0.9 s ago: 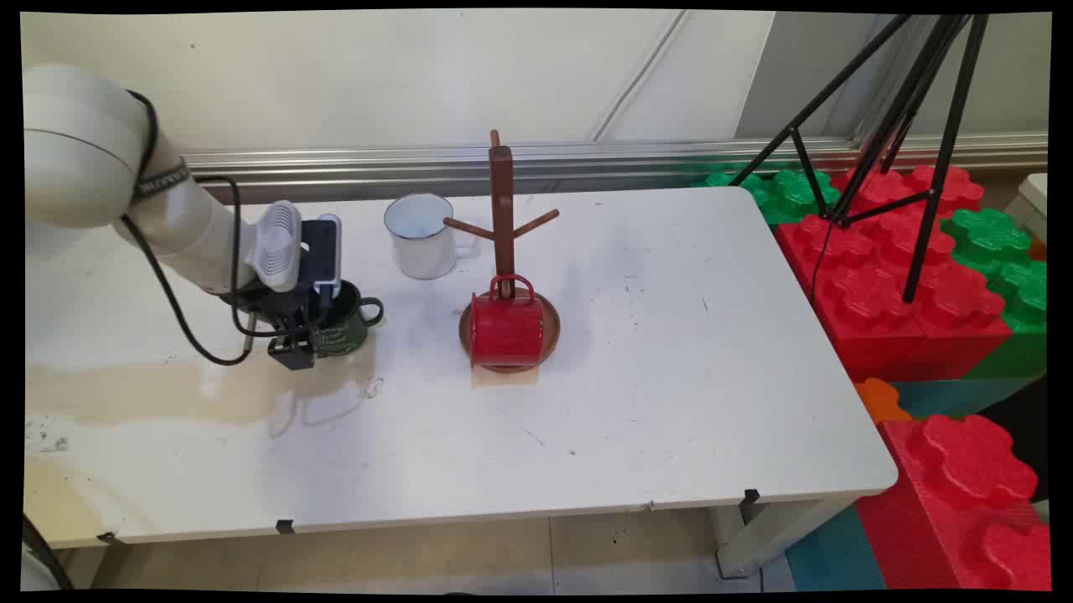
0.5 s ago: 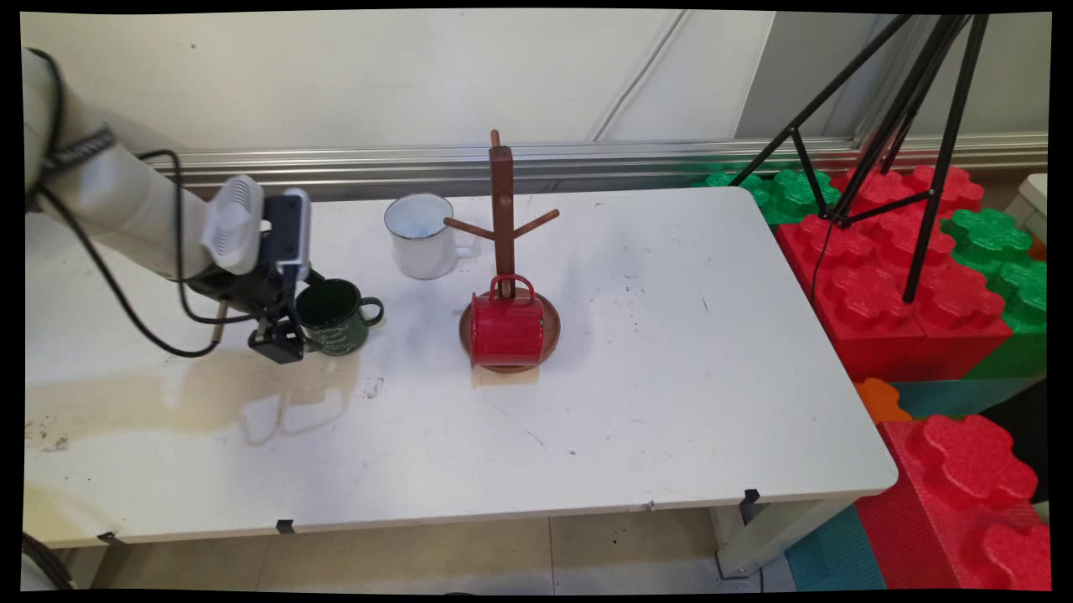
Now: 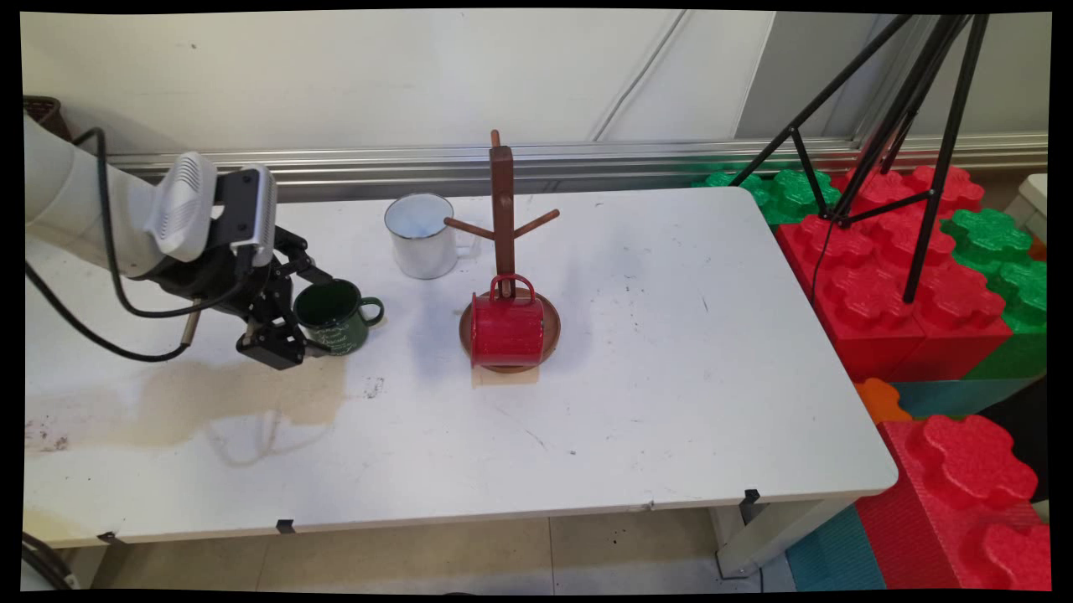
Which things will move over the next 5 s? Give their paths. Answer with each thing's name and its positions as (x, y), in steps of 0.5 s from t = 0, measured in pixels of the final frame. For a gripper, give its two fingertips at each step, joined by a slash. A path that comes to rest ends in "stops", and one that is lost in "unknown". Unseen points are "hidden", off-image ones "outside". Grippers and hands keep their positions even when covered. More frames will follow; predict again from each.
red mug: (506, 327) (506, 327) (506, 327) (506, 327) (506, 327) (506, 327) (508, 325) (507, 315) (505, 315) (502, 329) (479, 343)
robot gripper: (330, 352)/(332, 280) (379, 355)/(374, 286) (433, 357)/(419, 296) (468, 361)/(449, 305) (488, 362)/(466, 312) (502, 361)/(481, 320) (507, 349)/(499, 336) (503, 340)/(497, 328) (500, 345)/(495, 333) (495, 360)/(491, 346) (468, 376)/(468, 361)

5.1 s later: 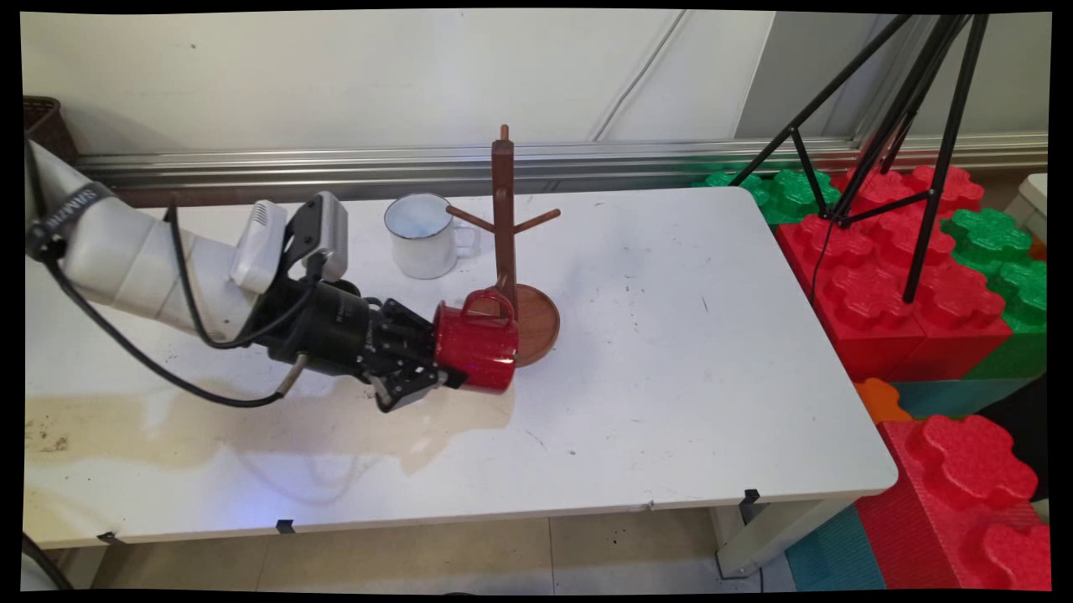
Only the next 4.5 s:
red mug: (476, 345) (433, 334) (384, 342) (327, 357) (288, 361) (256, 362) (250, 372) (249, 378) (253, 383) (257, 387)
robot gripper: (464, 379)/(464, 363) (419, 366)/(421, 352) (369, 373)/(372, 360) (307, 389)/(312, 374) (268, 392)/(273, 377) (236, 392)/(241, 377) (232, 398)/(237, 383) (231, 403)/(236, 388) (235, 407)/(240, 392) (240, 409)/(245, 394)

